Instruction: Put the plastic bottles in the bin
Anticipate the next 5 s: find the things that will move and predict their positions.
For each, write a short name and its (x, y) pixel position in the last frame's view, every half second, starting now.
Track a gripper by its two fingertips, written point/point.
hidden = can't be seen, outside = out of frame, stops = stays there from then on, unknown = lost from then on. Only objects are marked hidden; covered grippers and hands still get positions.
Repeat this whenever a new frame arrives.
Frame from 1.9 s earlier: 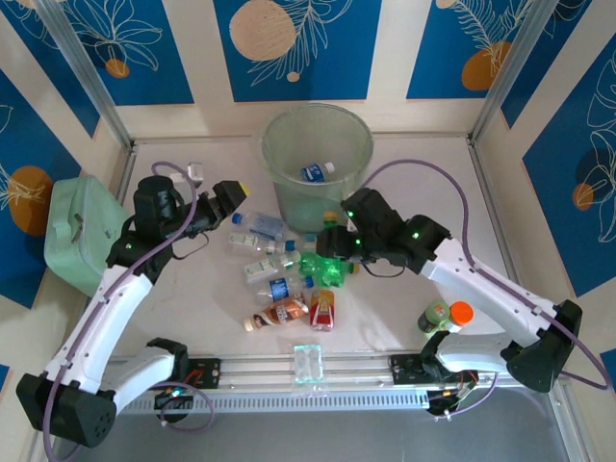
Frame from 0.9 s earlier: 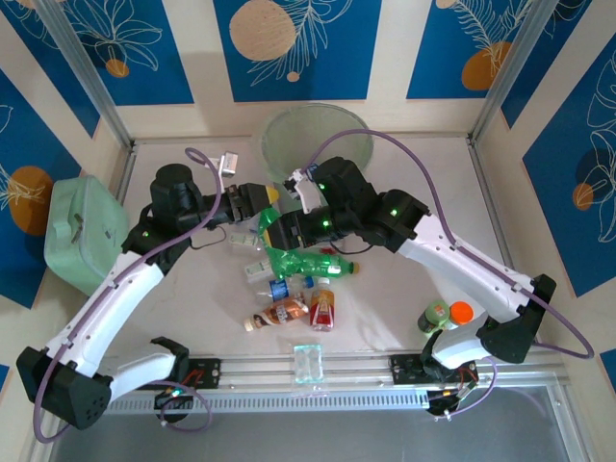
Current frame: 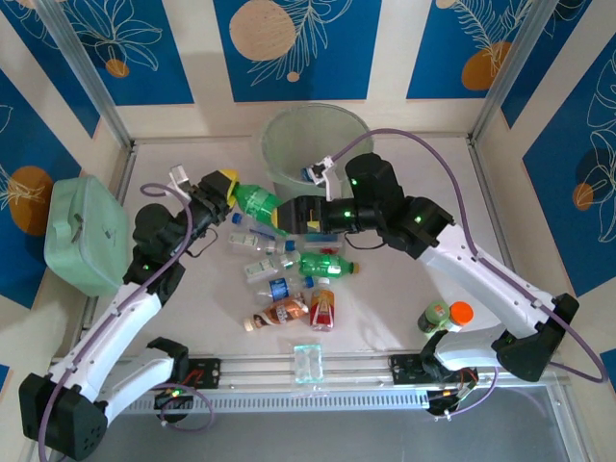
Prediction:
green bottle with yellow cap: (263, 207) (257, 196) (258, 192) (275, 171) (304, 156) (314, 177) stops
robot's left gripper: (236, 178)/(234, 172) (224, 170)/(220, 165) (225, 172)/(221, 166) (217, 179)/(220, 156) (206, 194)/(224, 175) (210, 203)/(227, 185) (213, 220)/(229, 202) (216, 248)/(232, 230) stops
robot's right gripper: (274, 219)/(299, 218) (265, 211)/(284, 214) (267, 212)/(280, 214) (277, 190)/(290, 193) (306, 151)/(322, 161) (303, 146)/(327, 159) (342, 190)/(365, 199) (333, 273)/(361, 281) (319, 294)/(350, 299) (318, 300)/(345, 302) (321, 300)/(341, 302)

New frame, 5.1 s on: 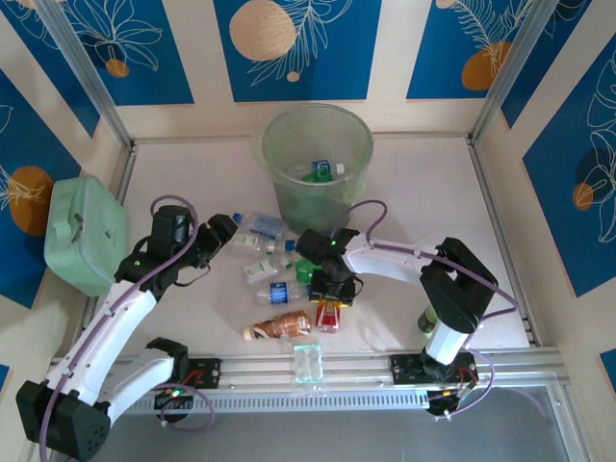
red and gold label bottle: (328, 309) (312, 270) (308, 209) (306, 176) (304, 171) (309, 157) (317, 136) (312, 157) (305, 162) (299, 164) (295, 166)
robot's left gripper: (217, 244)/(233, 226) (221, 235)/(237, 217) (256, 193)/(255, 182) (295, 193)/(287, 190) (297, 188)/(291, 188) (292, 161)/(297, 160) (303, 147)/(317, 143) (290, 134)/(316, 131) (248, 153)/(275, 148) (221, 256)/(242, 245) (226, 280)/(243, 271)
robot's right gripper: (321, 300)/(341, 302) (310, 280)/(329, 282) (311, 182)/(324, 188) (306, 159)/(314, 166) (302, 157)/(309, 164) (350, 146)/(372, 168) (389, 195)/(412, 220) (389, 202)/(412, 228) (373, 206)/(397, 229) (339, 248)/(368, 263) (330, 263)/(357, 278)

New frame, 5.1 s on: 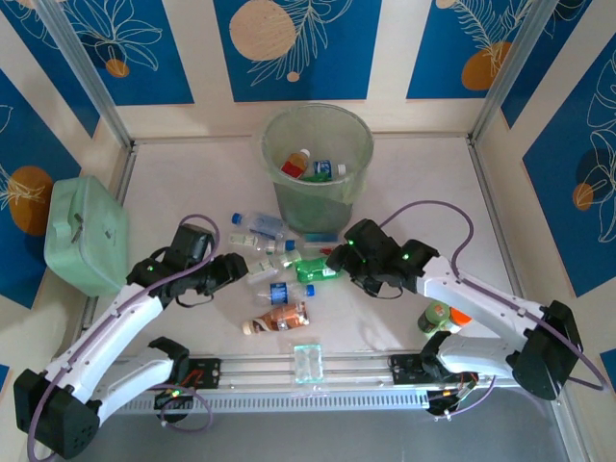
green bottle with yellow cap: (323, 269) (323, 269) (323, 269) (323, 267) (323, 265) (321, 250) (313, 192) (325, 138) hidden hidden (336, 162)
robot's left gripper: (227, 279)/(244, 270) (231, 270)/(248, 261) (235, 265)/(251, 256) (236, 264)/(252, 256) (236, 263)/(253, 254) (252, 245)/(270, 235) (263, 220)/(275, 216) (243, 237)/(262, 230) (223, 258)/(248, 245) (222, 267)/(241, 247) (220, 276)/(235, 256)
robot's right gripper: (335, 264)/(359, 280) (353, 250)/(365, 269) (349, 250)/(357, 267) (350, 255)/(355, 268) (352, 250)/(355, 259) (347, 235)/(352, 242) (343, 151)/(348, 157) (354, 105)/(364, 112) (347, 112)/(375, 123) (304, 163)/(333, 161) (274, 296)/(301, 278)

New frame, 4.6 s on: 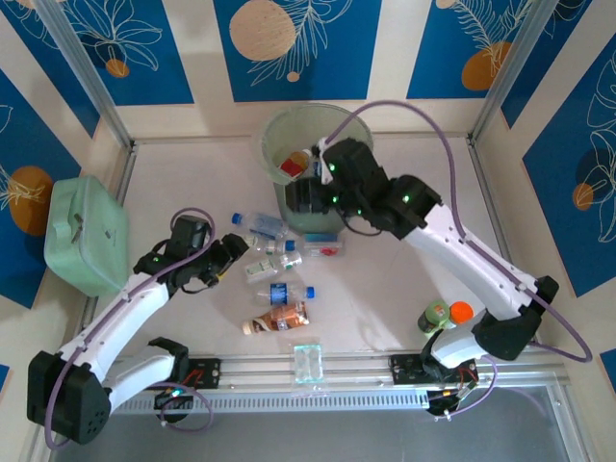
brown coffee bottle: (277, 319) (277, 319) (277, 320) (275, 323) (274, 321) (272, 296) (269, 262) (271, 249) (278, 222) (293, 114) (315, 145)
robot's left gripper: (226, 269)/(244, 249) (218, 281)/(233, 261) (215, 287)/(229, 267) (214, 292)/(228, 271) (213, 292)/(227, 271) (214, 271)/(227, 250) (240, 252)/(251, 235) (250, 243)/(254, 237) (251, 198)/(254, 191) (262, 98)/(264, 90) (290, 106)/(302, 88)
robot's right gripper: (293, 191)/(322, 186) (271, 313)/(297, 291) (270, 329)/(292, 300) (281, 334)/(299, 306) (286, 330)/(297, 312) (278, 314)/(290, 297) (275, 281)/(290, 269) (273, 280)/(289, 268) (307, 228)/(346, 219) (359, 230)/(397, 238) (356, 235)/(393, 244)

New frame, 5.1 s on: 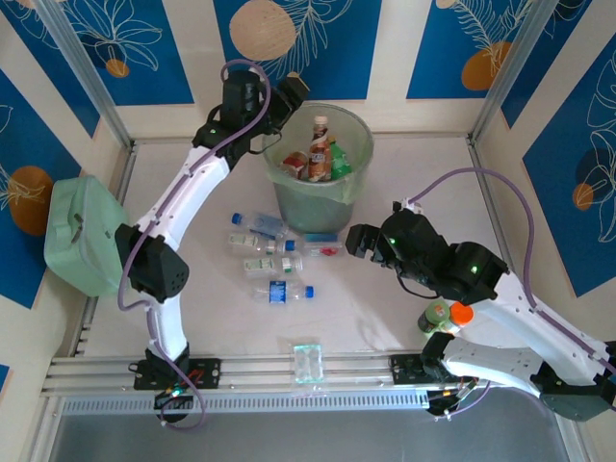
clear bottle with blue label and blue cap: (283, 292) (283, 292) (283, 292) (283, 292) (283, 293) (283, 295) (282, 296) (278, 291) (287, 227) (318, 160) (334, 161)
robot's left gripper: (288, 109)/(303, 90) (214, 153)/(232, 135) (224, 269)/(239, 251) (214, 278)/(226, 259) (207, 286)/(218, 266) (206, 287)/(217, 267) (206, 287)/(217, 267) (205, 287)/(217, 267) (208, 277)/(221, 259) (218, 272)/(232, 256) (230, 280)/(244, 258)
robot's right gripper: (356, 235)/(393, 244) (339, 238)/(376, 244) (306, 257)/(339, 255) (268, 294)/(298, 275) (264, 301)/(289, 278) (270, 305)/(291, 283) (275, 307)/(291, 289) (273, 299)/(287, 285) (266, 236)/(284, 227) (320, 142)/(339, 146) (328, 124)/(359, 136)

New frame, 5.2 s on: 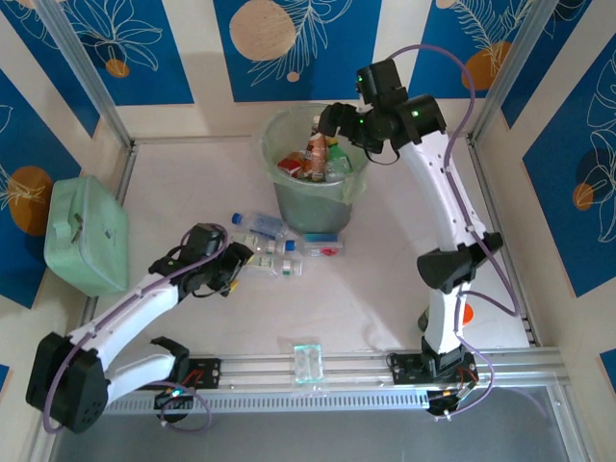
clear bottle with white label and white cap: (270, 267) (270, 267) (270, 266) (270, 269) (268, 275) (265, 281) (262, 284) (267, 255) (271, 215) (275, 184) (281, 182)
robot's left gripper: (237, 280)/(250, 258) (249, 274)/(264, 250) (250, 276)/(265, 253) (252, 276)/(265, 256) (252, 278)/(267, 257) (247, 285)/(265, 265) (244, 287)/(258, 274) (250, 242)/(263, 230) (262, 183)/(267, 173) (278, 174)/(276, 166) (280, 182)/(278, 167)
robot's right gripper: (326, 128)/(358, 138) (294, 202)/(329, 197) (296, 221)/(331, 216) (297, 223)/(332, 218) (294, 226)/(331, 219) (293, 226)/(330, 220) (294, 226)/(330, 220) (295, 215)/(329, 211) (275, 225)/(304, 222) (275, 221)/(298, 218) (281, 219)/(292, 218)

